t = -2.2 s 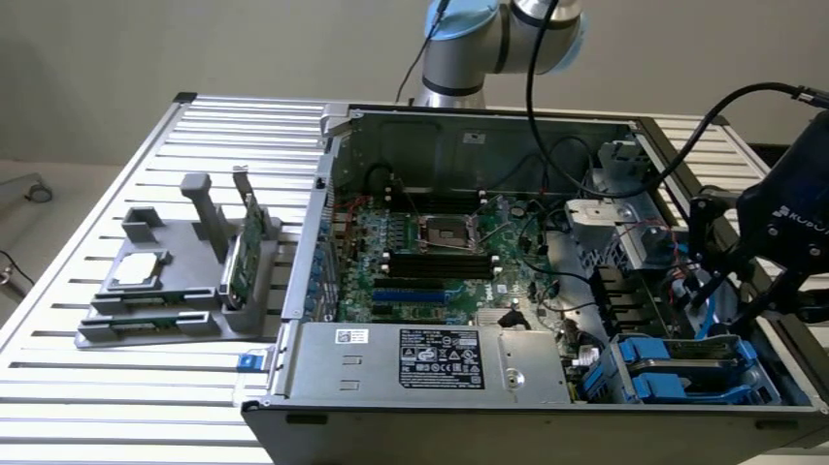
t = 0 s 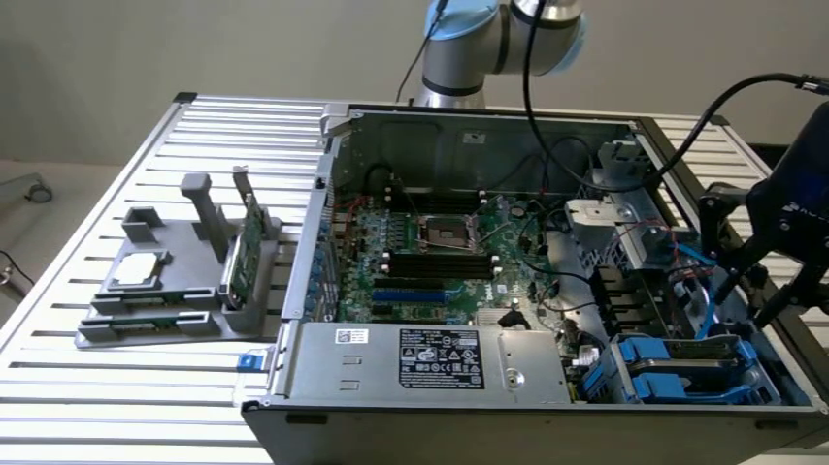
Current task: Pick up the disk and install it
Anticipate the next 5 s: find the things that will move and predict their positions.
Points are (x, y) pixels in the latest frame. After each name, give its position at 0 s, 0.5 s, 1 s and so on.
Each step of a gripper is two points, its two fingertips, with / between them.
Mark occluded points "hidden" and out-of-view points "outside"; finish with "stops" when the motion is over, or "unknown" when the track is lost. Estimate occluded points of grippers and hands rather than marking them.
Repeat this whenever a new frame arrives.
gripper: (761, 317)/(722, 298) (772, 319)/(732, 300) (776, 326)/(735, 307) (780, 336)/(738, 317) (781, 340)/(741, 321) (770, 337)/(750, 327) (768, 338)/(749, 329) (759, 335)/(750, 331) stops

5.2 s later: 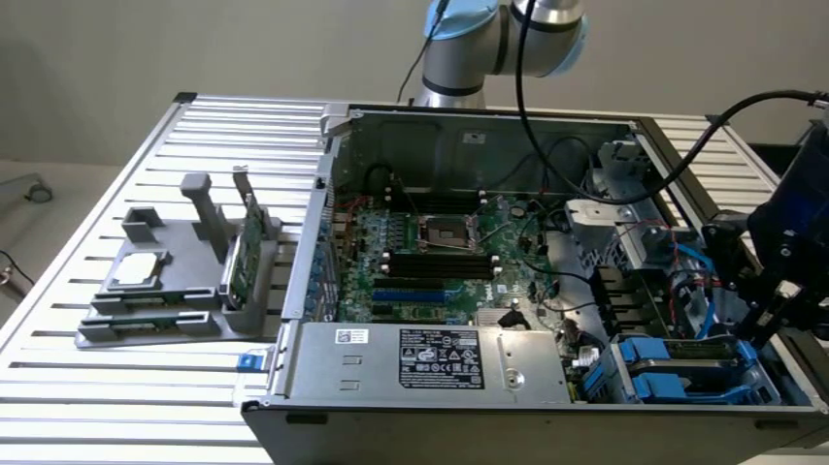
gripper: (756, 338)/(747, 333) (754, 340)/(746, 334) (752, 342)/(743, 336) (748, 343)/(740, 337) (744, 344)/(736, 338) (737, 345)/(730, 339) (726, 347)/(718, 340) (720, 348)/(714, 342) (716, 349)/(709, 343) (711, 350)/(704, 344) (704, 346)/(698, 340)

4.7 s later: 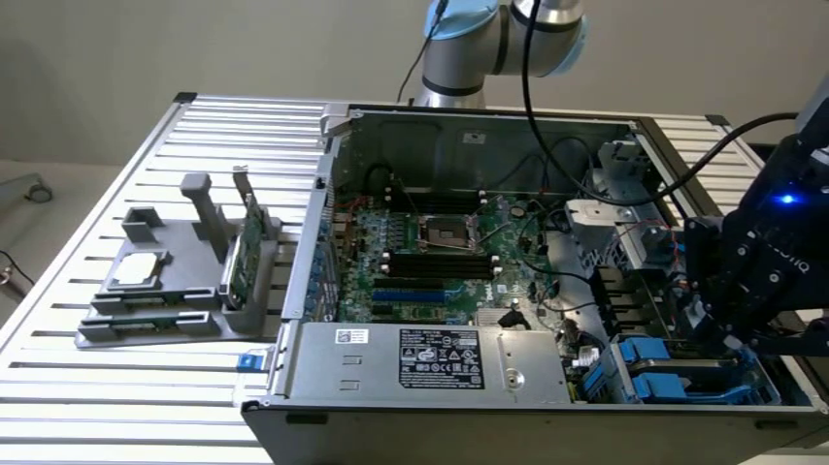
gripper: (708, 350)/(702, 344) (700, 343)/(694, 336) (698, 341)/(692, 335) (696, 341)/(691, 334) (693, 340)/(689, 333) (691, 336)/(687, 329) (692, 335)/(688, 328) (692, 334)/(688, 328) (697, 332)/(693, 326) (707, 331)/(703, 325) (708, 333)/(705, 327)

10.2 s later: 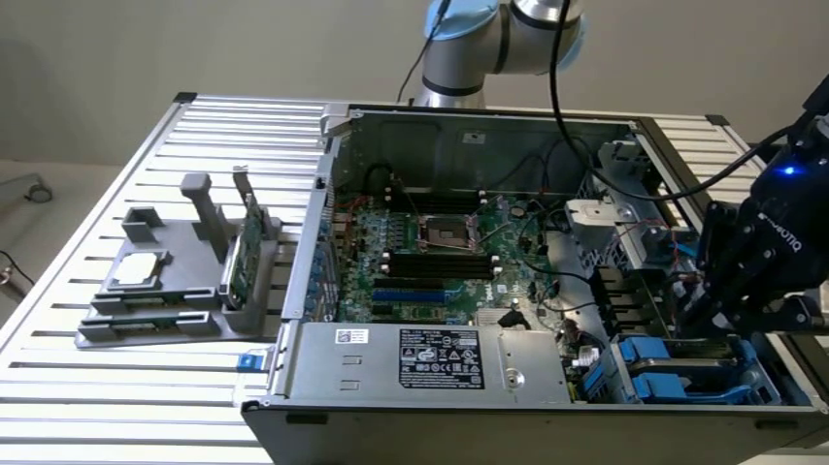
gripper: (702, 332)/(698, 325) (711, 335)/(707, 328) (714, 343)/(710, 337) (707, 344)/(703, 337) stops

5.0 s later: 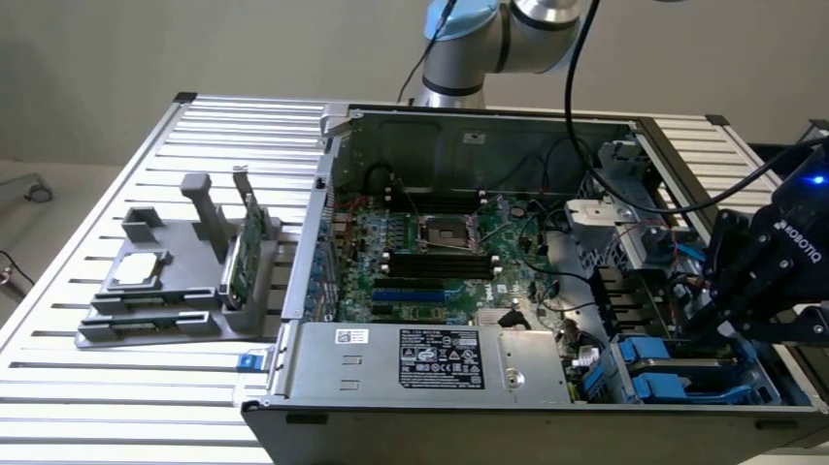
gripper: (703, 340)/(699, 333) (701, 340)/(698, 334) (702, 341)/(698, 334) (702, 342)/(698, 335) (702, 344)/(698, 338) (702, 345)/(698, 338) (705, 345)/(702, 338) (706, 348)/(703, 341) (707, 354)/(703, 348) stops

